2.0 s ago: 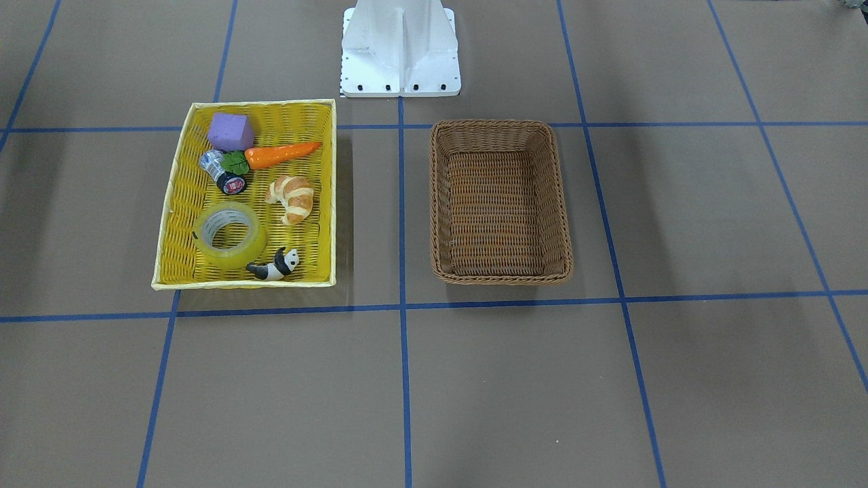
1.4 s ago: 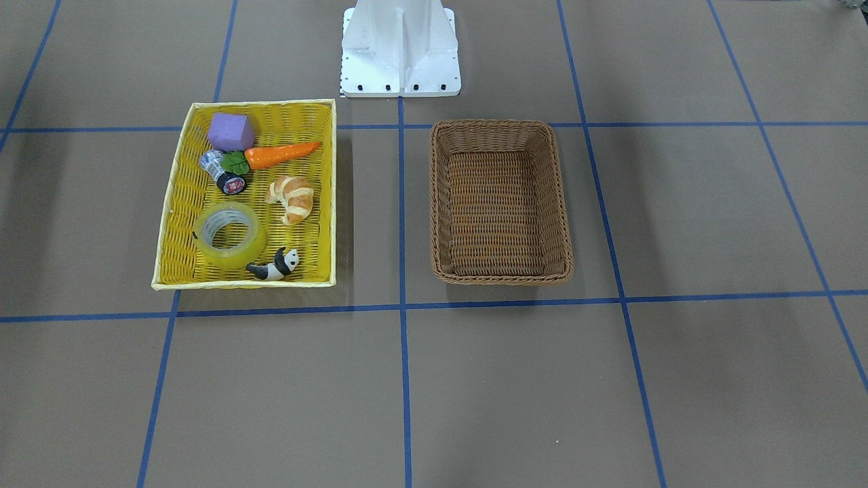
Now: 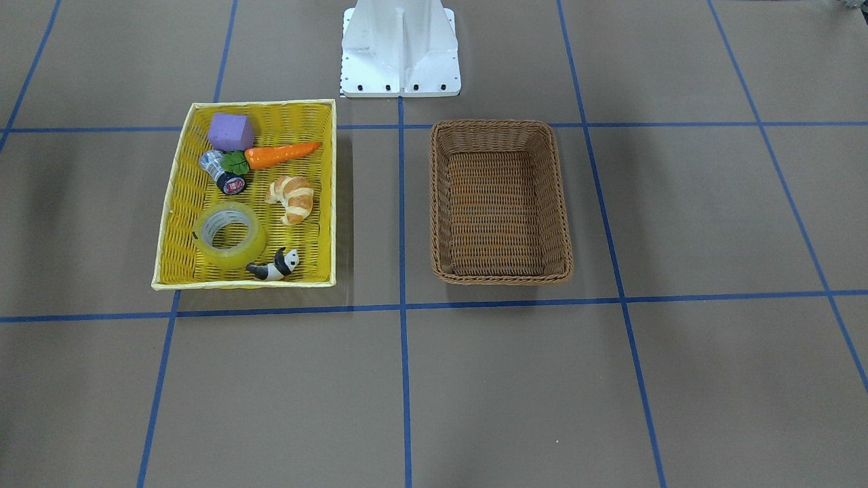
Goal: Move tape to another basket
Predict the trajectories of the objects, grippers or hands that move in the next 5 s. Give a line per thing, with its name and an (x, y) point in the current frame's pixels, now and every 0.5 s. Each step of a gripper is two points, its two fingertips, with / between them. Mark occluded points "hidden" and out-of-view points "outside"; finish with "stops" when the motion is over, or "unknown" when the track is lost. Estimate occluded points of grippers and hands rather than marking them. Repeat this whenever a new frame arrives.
yellow tape roll: (229, 235) (229, 235) (230, 234) (232, 232) (233, 229) (235, 231) (236, 239) (241, 246) (283, 239) (361, 227) (405, 213)
robot's left gripper: outside outside outside outside outside outside outside outside/(851, 206) (759, 228)/(718, 197) (641, 216)/(603, 176) (536, 212)/(498, 171)
robot's right gripper: outside (81, 213)/(22, 242) (189, 225)/(141, 244) (214, 223)/(176, 239) (224, 227)/(195, 241) (207, 239)/(196, 244) (180, 250)/(168, 256) (213, 254)/(199, 260) (278, 247)/(265, 253) (349, 245)/(337, 251) (397, 223)/(386, 230)

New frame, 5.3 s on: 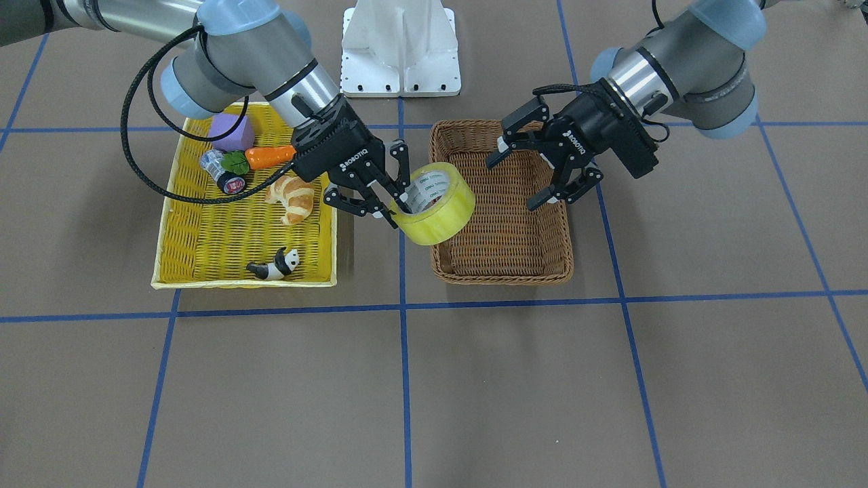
yellow tape roll: (434, 203) (442, 198) (450, 193) (456, 191) (460, 193) (463, 195) (470, 200) (479, 206) (488, 210) (493, 212) (497, 213)
robot's left gripper: (508, 207)/(471, 168) (498, 203)/(462, 164) (487, 202)/(453, 165) (464, 200)/(444, 180) (469, 203)/(449, 183) (474, 204)/(456, 190) (493, 217)/(478, 211) (504, 219)/(489, 214) (487, 210)/(471, 206) (506, 210)/(477, 199) (555, 216)/(524, 200)
robot's right gripper: (414, 214)/(403, 221) (424, 208)/(412, 215) (428, 205)/(417, 212) (430, 193)/(412, 206) (414, 173)/(365, 209) (287, 247)/(228, 275) (105, 286)/(32, 313) outside outside stops

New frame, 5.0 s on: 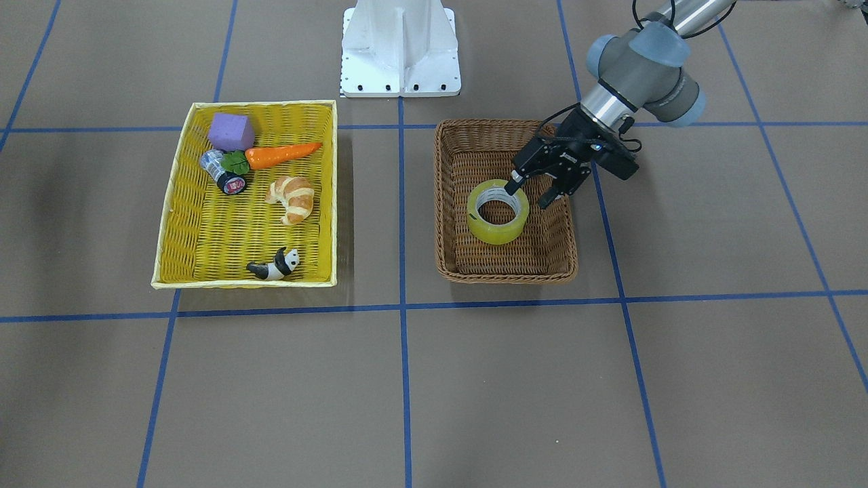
robot's left gripper: (562, 217)/(531, 202) (738, 241)/(695, 228) outside/(865, 214) outside outside outside stops

